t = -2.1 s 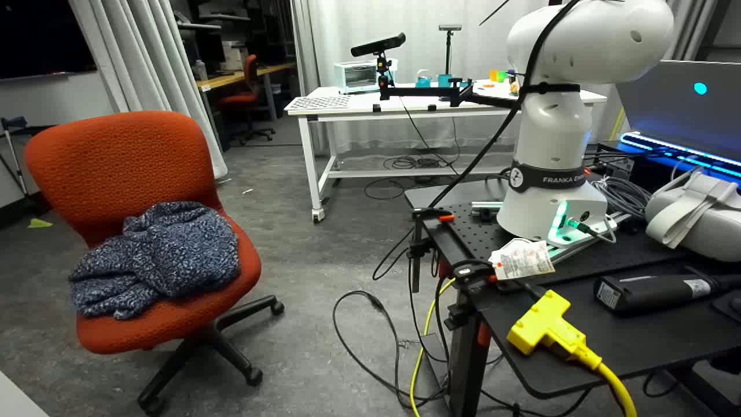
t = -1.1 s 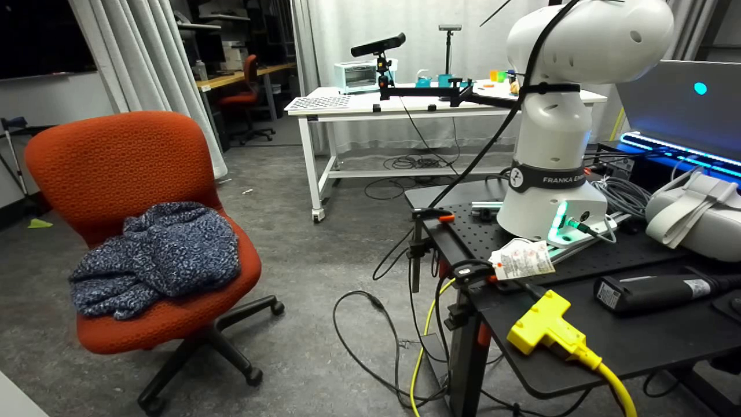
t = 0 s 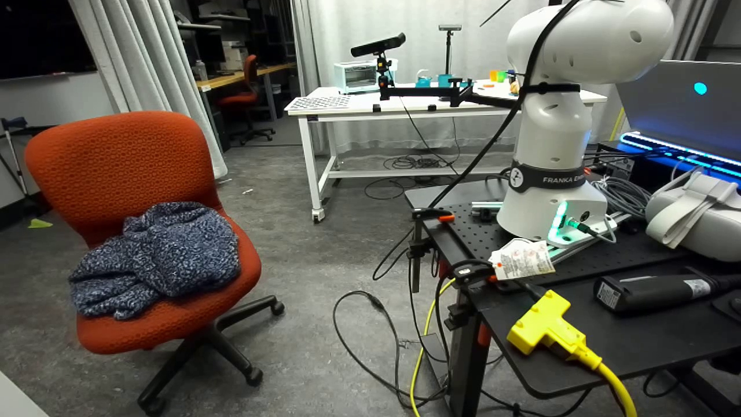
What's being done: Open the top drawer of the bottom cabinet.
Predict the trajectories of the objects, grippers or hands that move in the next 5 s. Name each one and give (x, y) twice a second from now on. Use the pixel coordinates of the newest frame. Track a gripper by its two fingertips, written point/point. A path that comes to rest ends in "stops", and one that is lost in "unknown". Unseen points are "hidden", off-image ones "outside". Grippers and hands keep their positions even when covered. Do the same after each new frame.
black two-finger gripper: outside outside outside outside outside outside (331, 37)/(353, 28) (288, 57)/(305, 52) (264, 81)/(278, 78) (239, 137)/(250, 138) (202, 203)/(212, 209)

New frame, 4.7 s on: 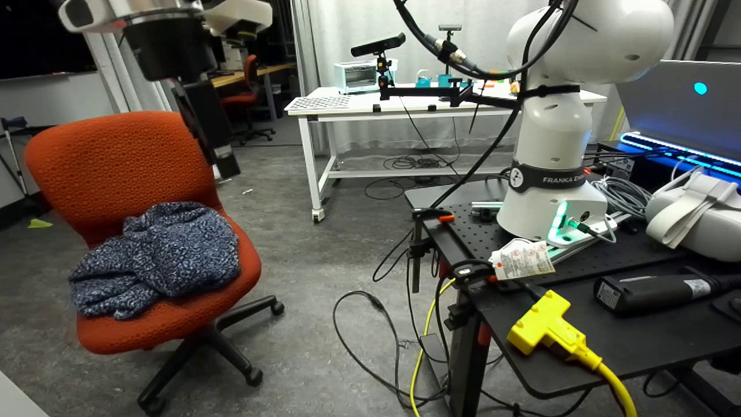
black two-finger gripper: (220, 171)/(230, 175) (187, 232)/(196, 239) (157, 271)/(164, 282) (127, 286)/(127, 301) (93, 337)/(82, 367) (78, 392)/(62, 412) (65, 416)/(46, 416) (77, 416)/(62, 416) (100, 416)/(91, 416) (113, 416)/(111, 416) (113, 416)/(111, 416)

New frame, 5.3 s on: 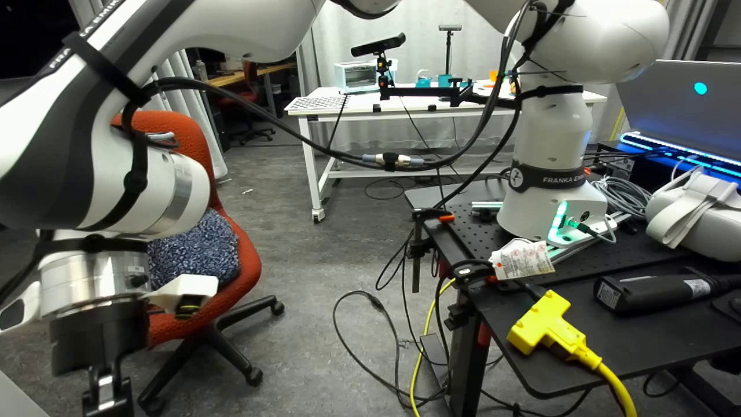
black two-finger gripper: (113, 416)/(111, 416) (117, 416)/(114, 416) (150, 413)/(149, 416) (186, 412)/(188, 416) (222, 414)/(229, 416) (258, 416)/(270, 416) (223, 352)/(229, 361) (180, 329)/(181, 341) (126, 376)/(125, 391) (87, 410)/(83, 415) (47, 416)/(38, 416)

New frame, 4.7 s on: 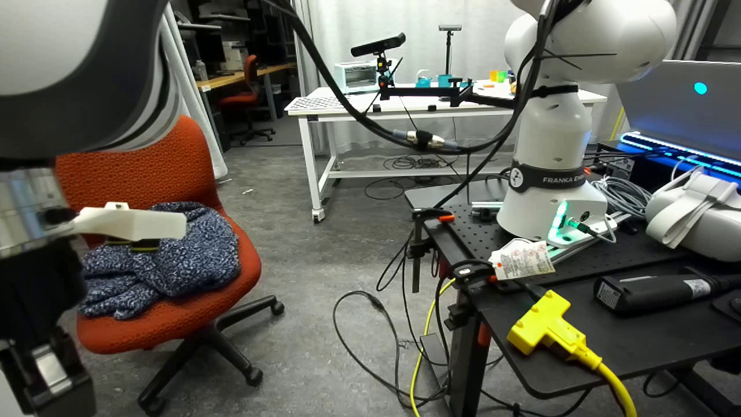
white drawer with wooden front: hidden hidden hidden hidden (188, 396) (188, 393) (188, 388) (192, 378) (201, 362) (211, 349) (214, 344)
black two-finger gripper: (78, 416)/(72, 416) (35, 416)/(24, 416) (31, 416)/(21, 416) (83, 388)/(77, 394) (110, 378)/(107, 388) (111, 391)/(108, 402) (131, 391)/(128, 400) (158, 371)/(156, 379) (215, 325)/(215, 332) (284, 275)/(288, 280) (327, 231)/(332, 236)

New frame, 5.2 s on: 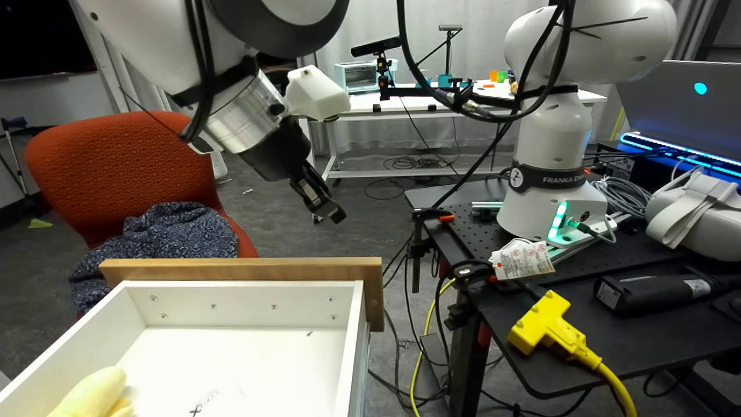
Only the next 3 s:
black two-finger gripper: (336, 217)/(340, 221) (326, 216)/(331, 221) (263, 188)/(266, 192) (170, 173)/(169, 179) (121, 190)/(120, 199) (112, 220)/(114, 232) (103, 249)/(108, 265)

